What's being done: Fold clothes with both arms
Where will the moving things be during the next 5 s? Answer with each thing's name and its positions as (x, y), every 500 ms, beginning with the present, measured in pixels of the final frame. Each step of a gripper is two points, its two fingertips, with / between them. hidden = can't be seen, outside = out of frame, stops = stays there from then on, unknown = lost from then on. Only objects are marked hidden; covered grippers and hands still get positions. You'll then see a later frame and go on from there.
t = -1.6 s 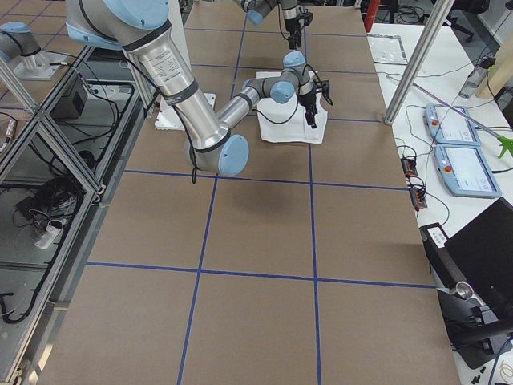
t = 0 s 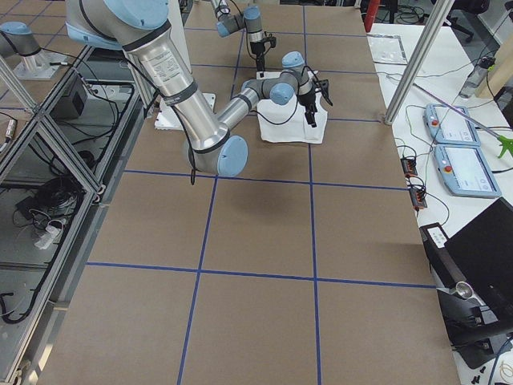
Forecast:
white cloth garment: (291, 107) (290, 102) (289, 97) (298, 90) (313, 84) (316, 87) (316, 87) (316, 87) (316, 87) (315, 87) (312, 90)
robot's left gripper: (264, 75)/(262, 79) (263, 77)/(263, 77) (269, 66)/(269, 67) (305, 54)/(305, 54) (341, 57)/(341, 57) (342, 50)/(340, 58) (339, 47)/(335, 57) stops
robot's right gripper: (315, 113)/(315, 127) (315, 114)/(315, 127) (315, 114)/(315, 128) (315, 113)/(315, 127) (315, 112)/(314, 125) (314, 110)/(314, 124) (314, 102)/(314, 114) (313, 101)/(313, 110) (313, 104)/(312, 111) stops

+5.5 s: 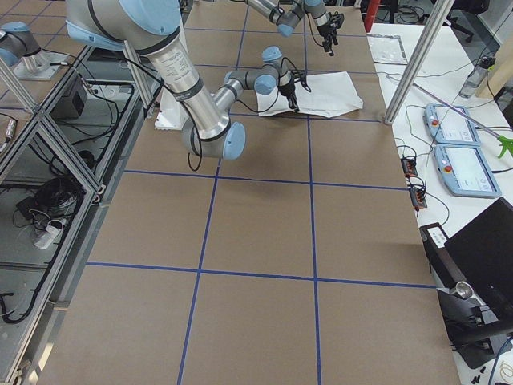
white cloth garment: (308, 94) (299, 103) (293, 110) stops
robot's right gripper: (297, 111)/(297, 112) (276, 121)/(276, 121) (275, 116)/(275, 122) (278, 100)/(278, 112) (304, 102)/(301, 112) (309, 114)/(306, 122) (308, 119)/(306, 127) (308, 123)/(306, 131) (308, 132)/(309, 138) (308, 141)/(311, 146) (295, 117)/(296, 126)

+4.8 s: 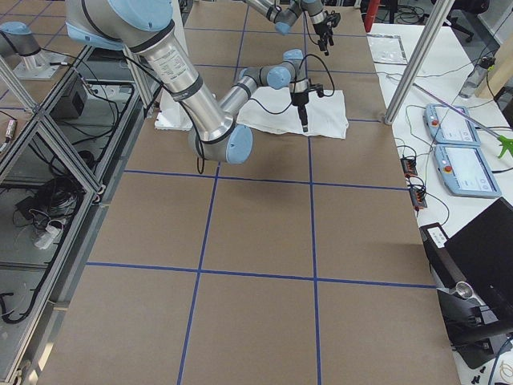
robot's left gripper: (332, 48)/(327, 57) (332, 48)/(327, 57) (332, 48)/(327, 57) (332, 48)/(327, 57) (331, 48)/(326, 56) (311, 48)/(307, 53) (272, 68)/(270, 70) (256, 81)/(256, 84) (252, 86)/(251, 89) stops
robot's right gripper: (303, 124)/(305, 132) (278, 113)/(276, 122) (266, 119)/(263, 127) (256, 127)/(254, 134) (255, 130)/(254, 137) (262, 111)/(262, 125) (260, 116)/(257, 132) (259, 116)/(257, 132) (259, 115)/(256, 132) (256, 114)/(253, 131) (249, 113)/(241, 127)

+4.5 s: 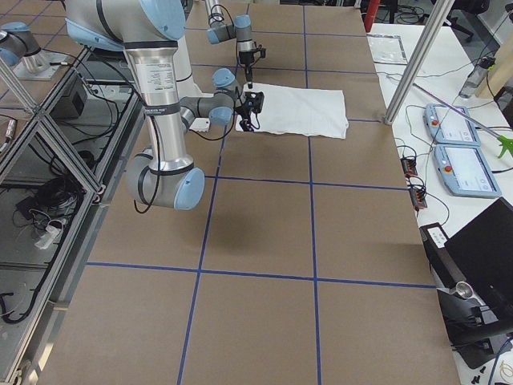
white cloth garment: (293, 111) (293, 111) (293, 111) (293, 111) (293, 111) (293, 111) (290, 110) (281, 110) (272, 109) (270, 109) (274, 110)
robot's left gripper: (251, 90)/(251, 90) (251, 90)/(251, 90) (251, 89)/(251, 90) (250, 89)/(250, 89) (250, 89)/(250, 89) (250, 88)/(250, 88) (250, 88)/(250, 88) (249, 86)/(249, 87) (243, 76)/(242, 76) (233, 59)/(233, 59) (244, 68)/(244, 68)
robot's right gripper: (256, 114)/(252, 131) (248, 113)/(241, 127) (244, 115)/(235, 128) (244, 115)/(235, 127) (246, 115)/(236, 126) (247, 114)/(237, 125) (246, 117)/(241, 123) (246, 119)/(245, 120) (235, 103)/(234, 104) (226, 95)/(225, 96) (244, 96)/(243, 97)

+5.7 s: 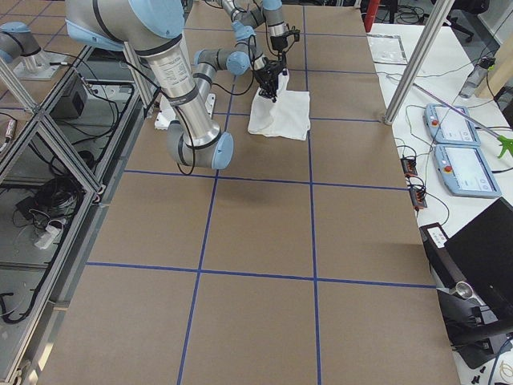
robot's left gripper: (285, 77)/(285, 77) (297, 86)/(297, 87) (302, 91)/(302, 91) (302, 91)/(302, 91) (311, 77)/(309, 82) (316, 66)/(311, 74) (316, 66)/(312, 73) (316, 65)/(311, 73) (314, 67)/(311, 74) (302, 81)/(299, 89) (295, 89)/(291, 97)
robot's right gripper: (276, 102)/(276, 103) (293, 109)/(292, 110) (297, 112)/(297, 113) (299, 115)/(299, 116) (304, 107)/(300, 115) (292, 100)/(287, 112) (294, 111)/(289, 122) (315, 126)/(311, 136) (331, 130)/(329, 140) (328, 117)/(328, 129) (328, 116)/(328, 128)

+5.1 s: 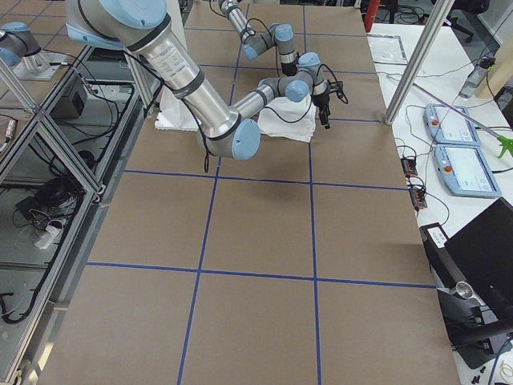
robot's left gripper: (295, 90)/(292, 98) (310, 89)/(309, 99) (335, 75)/(335, 86) (335, 55)/(333, 66) (328, 14)/(321, 24) outside outside outside stops
robot's right gripper: (328, 116)/(328, 128) (328, 117)/(328, 129) (327, 119)/(327, 131) (328, 119)/(328, 133) (326, 141)/(331, 158) (308, 196)/(315, 219) (266, 254)/(267, 281) (262, 253)/(263, 281) stops

